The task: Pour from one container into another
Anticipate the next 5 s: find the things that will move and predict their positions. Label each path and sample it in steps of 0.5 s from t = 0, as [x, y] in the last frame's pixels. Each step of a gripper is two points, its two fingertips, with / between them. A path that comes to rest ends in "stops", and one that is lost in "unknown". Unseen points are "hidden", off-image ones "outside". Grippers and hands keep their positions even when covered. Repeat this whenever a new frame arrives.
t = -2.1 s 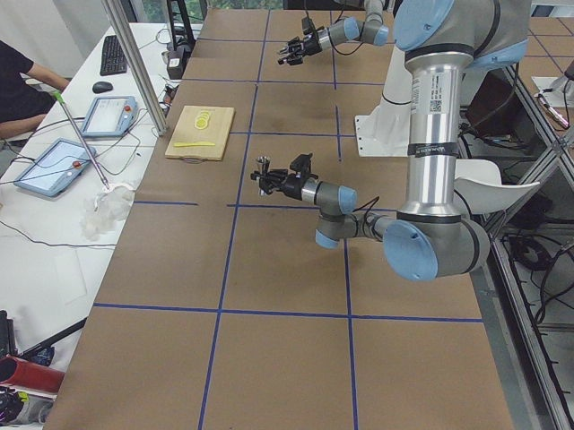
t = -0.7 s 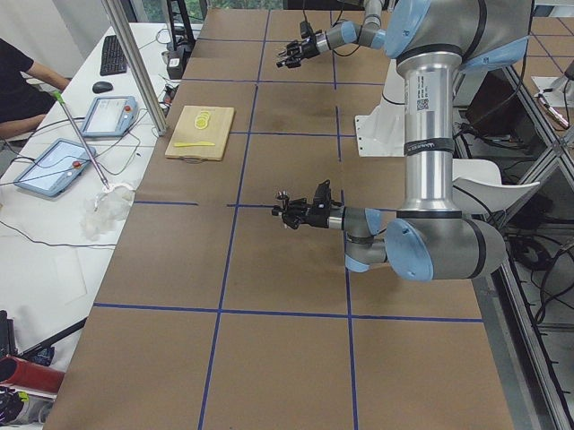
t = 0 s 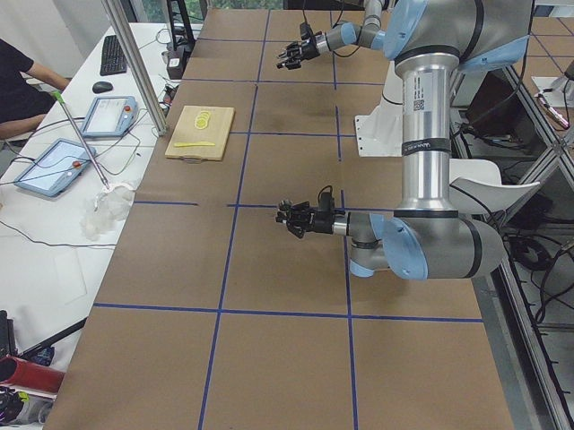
steel jigger: [286, 216] [287, 219] [288, 221] [289, 222] [289, 223] [290, 223] [291, 223] [295, 225] stops
robot's left gripper: [276, 219]/[277, 215] [278, 221]/[279, 217] [281, 225]/[282, 221] [281, 226]/[283, 222] [281, 226]/[283, 222] [282, 226]/[283, 222] [281, 227]/[284, 220] [281, 228]/[285, 217] [281, 234]/[290, 214] [285, 239]/[293, 219] [295, 236]/[304, 217]

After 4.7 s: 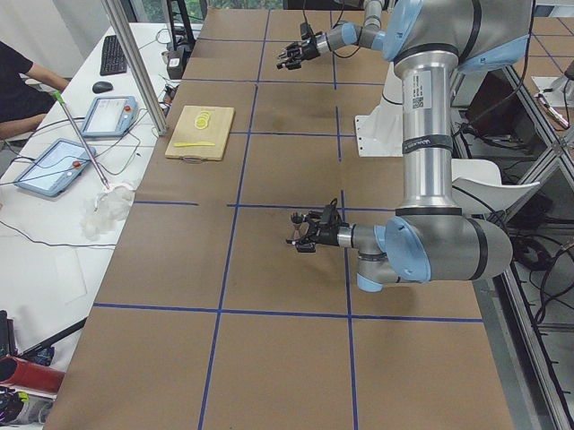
small clear glass: [281, 61] [281, 61] [281, 61] [281, 61] [281, 62] [281, 66] [282, 70] [285, 74] [287, 76] stops
robot's left gripper: [288, 239]/[297, 220] [299, 238]/[308, 218] [298, 254]/[307, 232] [290, 269]/[298, 244] [268, 272]/[277, 248] [216, 262]/[228, 241] [188, 271]/[202, 247] [187, 278]/[199, 251] [185, 272]/[195, 244] stops
robot's right gripper: [277, 67]/[277, 60] [277, 67]/[277, 60] [277, 67]/[277, 60] [277, 67]/[277, 60] [277, 67]/[277, 60] [277, 71]/[277, 64] [278, 76]/[278, 69] [281, 79]/[282, 73] [283, 81]/[283, 75] [285, 85]/[286, 79] [286, 87]/[286, 81]

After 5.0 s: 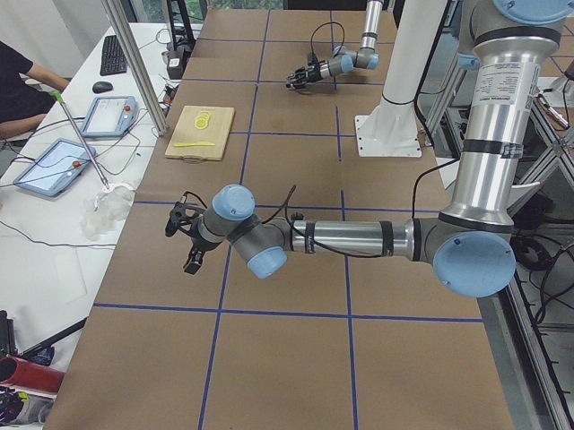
robot's left gripper: [187, 268]/[196, 240] [186, 266]/[196, 239] [186, 265]/[196, 238] [186, 264]/[196, 237] [185, 263]/[196, 235] [185, 262]/[196, 234] [187, 265]/[198, 237] [189, 268]/[198, 241] [191, 273]/[201, 246] [201, 284]/[213, 256] [227, 302]/[238, 272]
robot's right gripper: [286, 87]/[286, 81] [286, 87]/[287, 82] [288, 89]/[288, 79] [288, 88]/[289, 78] [292, 86]/[292, 77] [303, 83]/[301, 73] [307, 69]/[305, 60] [300, 61]/[298, 53] [283, 48]/[282, 39] [277, 25]/[274, 15] [290, 15]/[285, 7]

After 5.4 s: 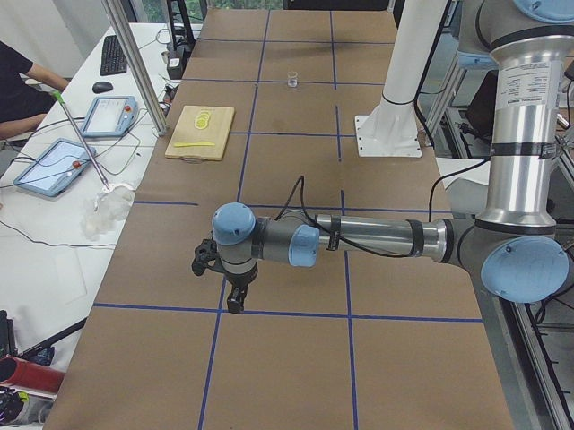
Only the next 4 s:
robot's left gripper: [241, 310]/[250, 279] [234, 299]/[246, 270] [247, 299]/[258, 269] [253, 300]/[263, 270] [255, 302]/[264, 271] [255, 311]/[263, 280] stops

